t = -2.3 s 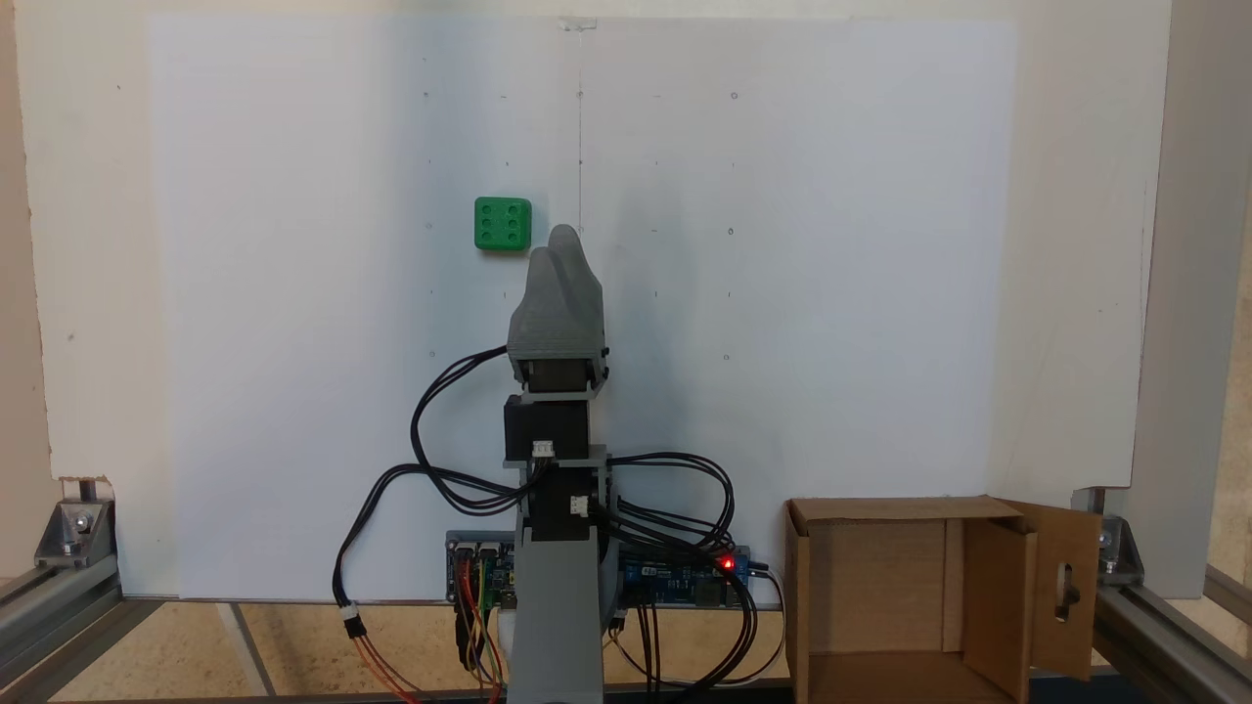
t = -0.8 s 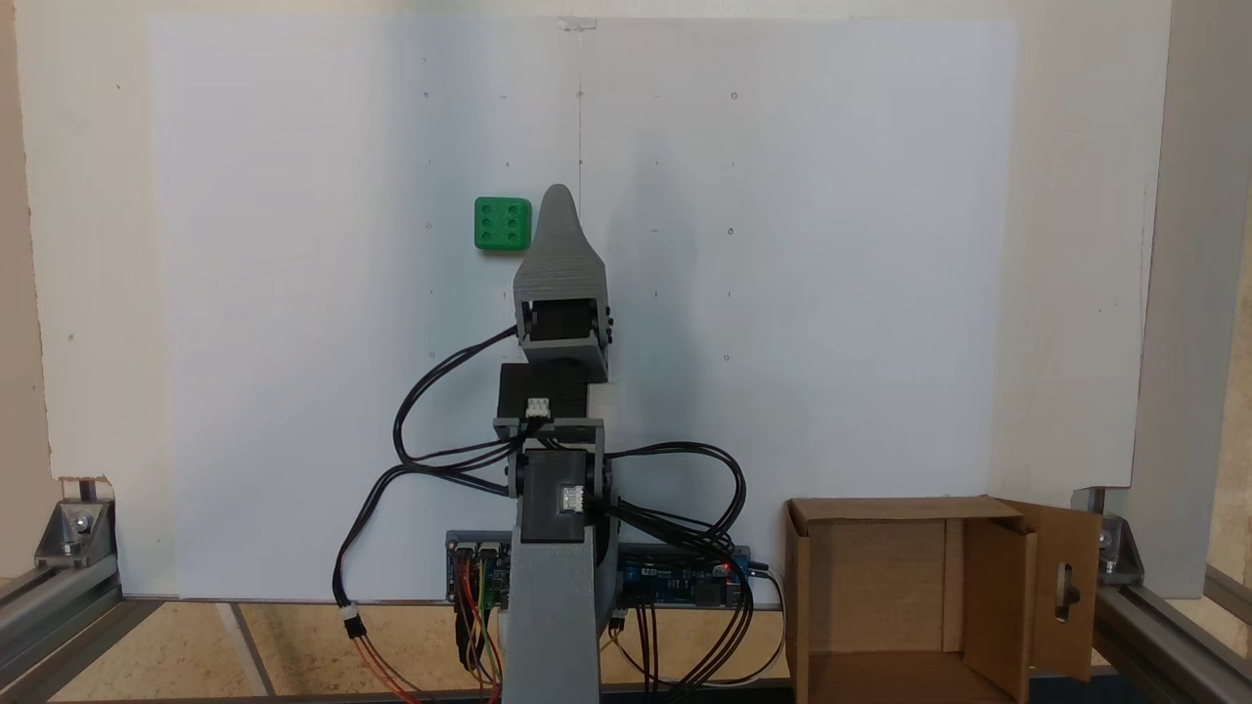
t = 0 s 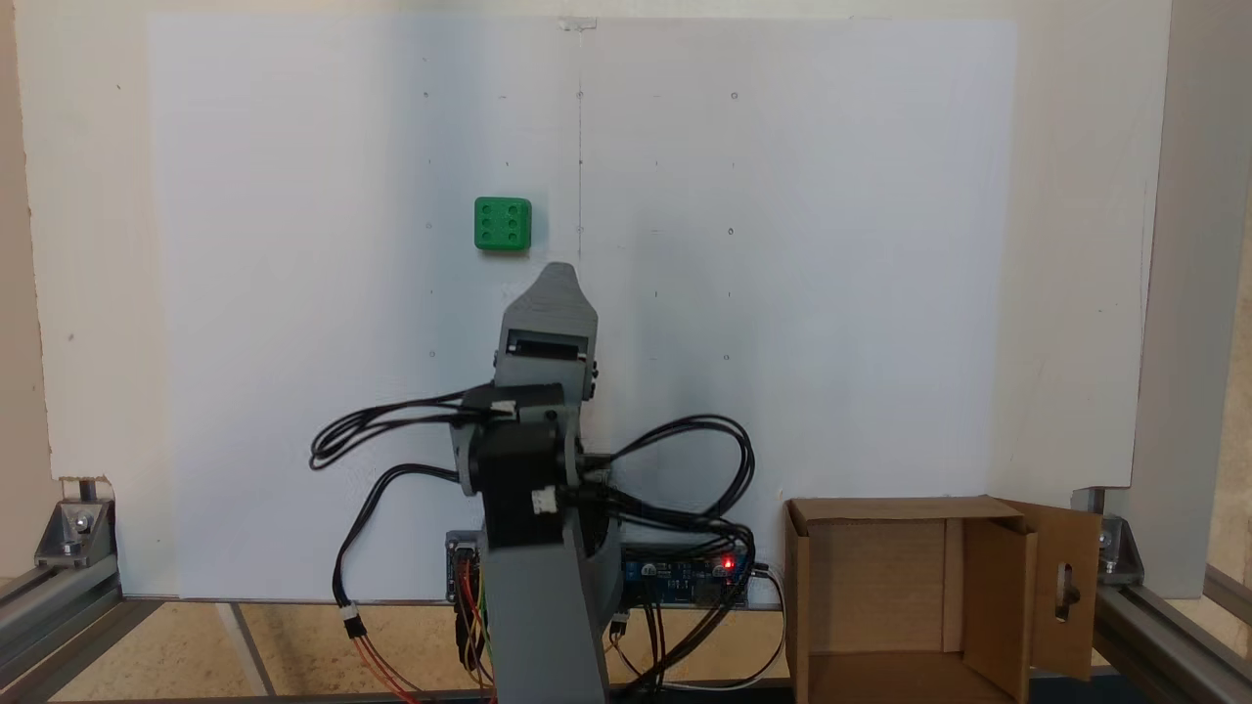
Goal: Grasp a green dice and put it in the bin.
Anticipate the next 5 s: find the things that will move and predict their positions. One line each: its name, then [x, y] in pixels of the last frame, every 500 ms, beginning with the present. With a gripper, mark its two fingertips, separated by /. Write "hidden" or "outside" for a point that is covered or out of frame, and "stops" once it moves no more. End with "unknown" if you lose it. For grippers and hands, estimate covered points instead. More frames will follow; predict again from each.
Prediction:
gripper: [561, 271]/[549, 352] [505, 222]/[494, 306] [494, 191]/[481, 274] [483, 185]/[472, 268] [491, 175]/[478, 257] [504, 169]/[489, 248] [506, 178]/[492, 255] [505, 178]/[495, 255] [507, 177]/[498, 252] [513, 177]/[502, 251] [522, 177]/[510, 246]

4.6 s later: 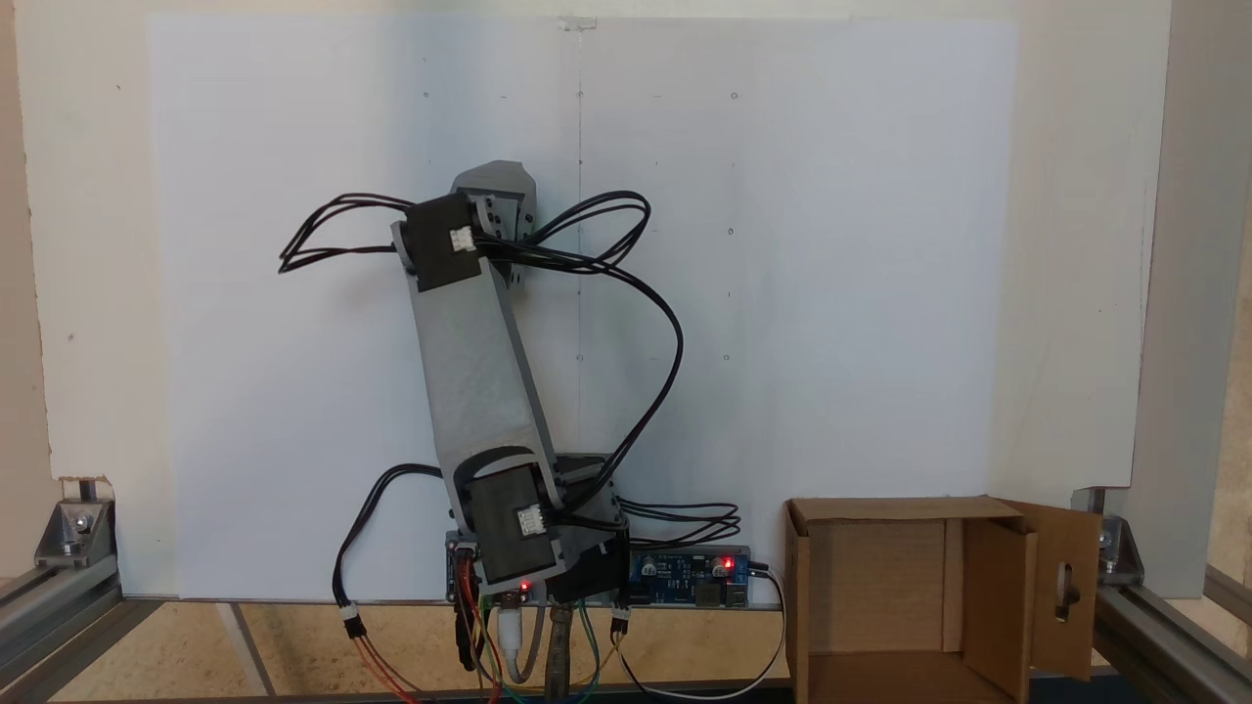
green dice: hidden hidden hidden hidden hidden hidden [824, 338] [919, 626] [915, 610] stops
gripper: [516, 179]/[505, 251] [522, 179]/[511, 246] [523, 180]/[511, 245] [520, 192]/[511, 243] [521, 206]/[514, 242] [563, 188]/[546, 231] [852, 315]/[814, 343] [971, 638]/[926, 638] [964, 623]/[922, 623] [1058, 550]/[962, 552] [821, 159]/[756, 225]

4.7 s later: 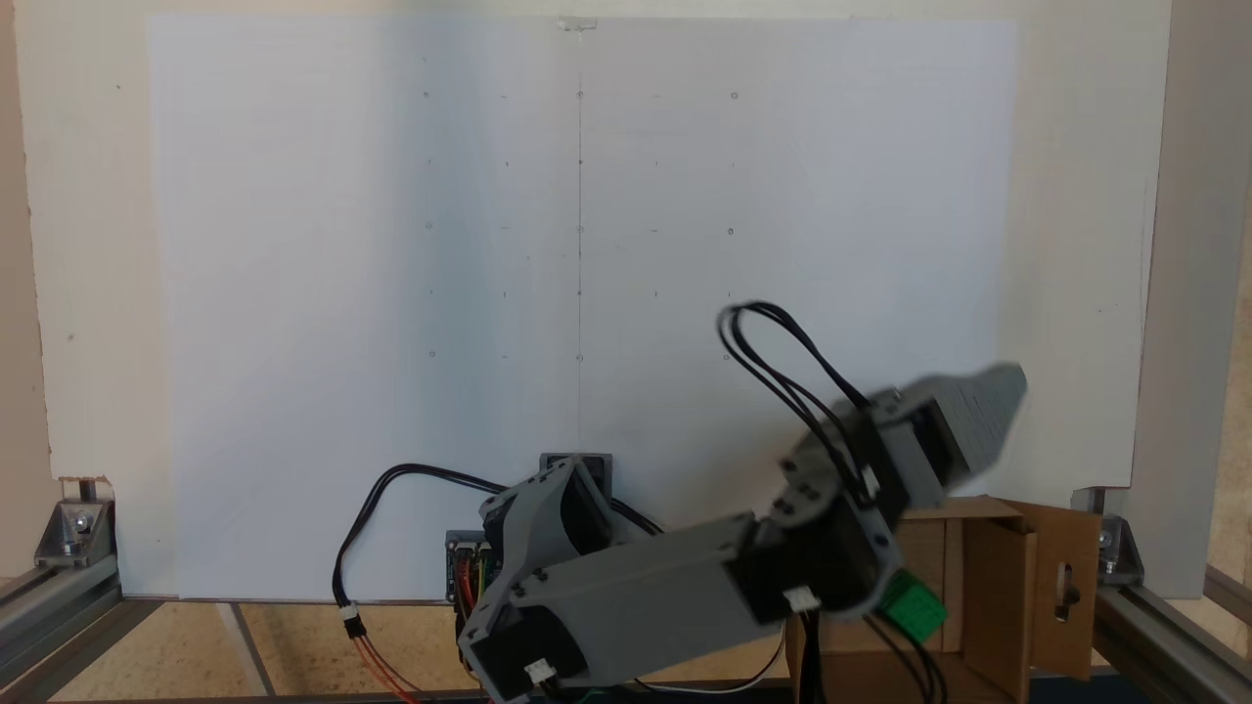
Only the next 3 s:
gripper: [1041, 397]/[941, 412] [656, 109]/[628, 185] [620, 187]/[603, 238] [612, 199]/[599, 224] [594, 249]/[586, 232] [579, 288]/[573, 261] [580, 292]/[573, 263]

